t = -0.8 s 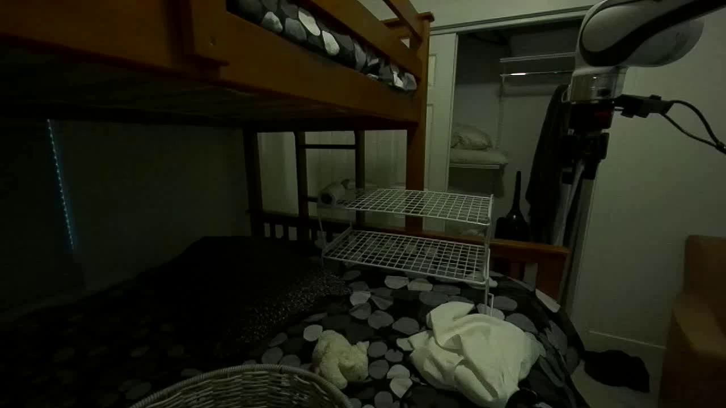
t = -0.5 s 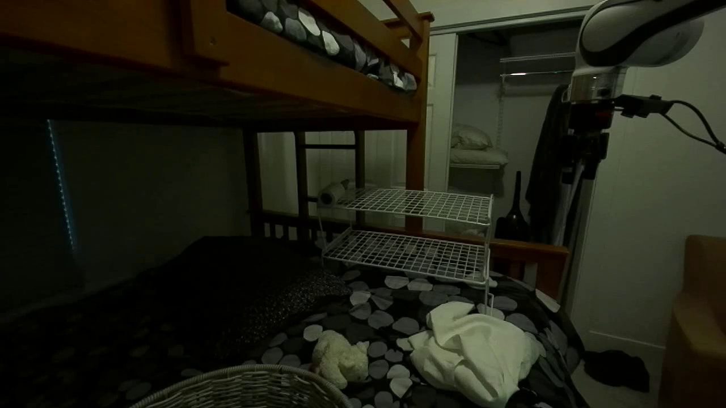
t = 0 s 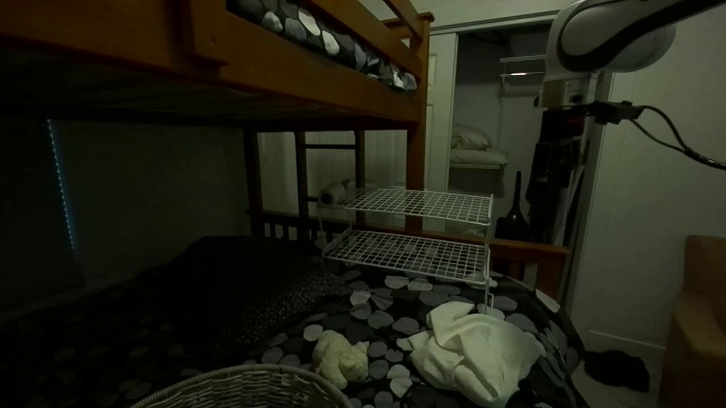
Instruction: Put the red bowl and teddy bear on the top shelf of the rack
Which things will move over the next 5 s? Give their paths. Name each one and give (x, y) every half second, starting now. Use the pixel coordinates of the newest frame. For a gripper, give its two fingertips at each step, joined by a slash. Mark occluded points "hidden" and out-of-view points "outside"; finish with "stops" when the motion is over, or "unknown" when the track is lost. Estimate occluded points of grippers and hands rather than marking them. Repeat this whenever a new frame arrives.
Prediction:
gripper: (561, 187)/(543, 194) (494, 236)/(469, 250) (496, 264)/(472, 282) (452, 306)/(421, 317) (428, 313)/(397, 321) (418, 312)/(390, 321) (399, 320)/(374, 330) (391, 322)/(366, 332) (373, 338)/(354, 346) (363, 353)/(350, 358) (353, 357)/(352, 357)

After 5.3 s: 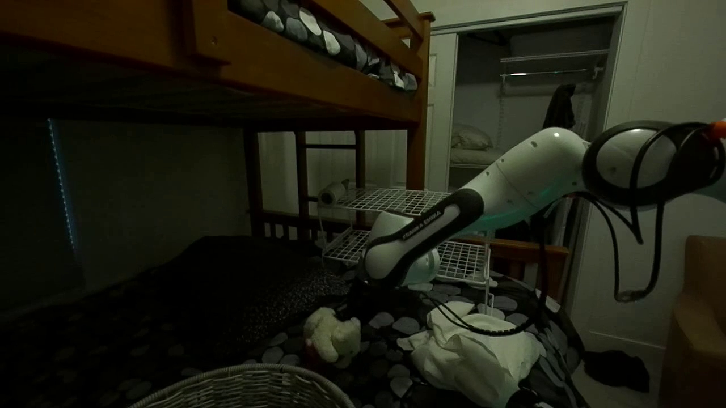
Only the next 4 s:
cream teddy bear: (332, 334) (354, 280) (391, 214) (416, 183) (439, 155) (460, 156) (475, 157) (454, 162) (444, 177)
red bowl: (324, 347) (341, 294) (380, 224) (407, 193) (434, 167) (455, 167) (470, 167) (452, 172) (444, 186)
gripper: (346, 338)/(345, 339) (360, 292)/(359, 292) (398, 229)/(397, 228) (410, 209)/(409, 208) (451, 172)/(450, 171) (478, 169)/(477, 168) (487, 174)/(486, 173) (464, 178)/(463, 178) (460, 195)/(458, 194)

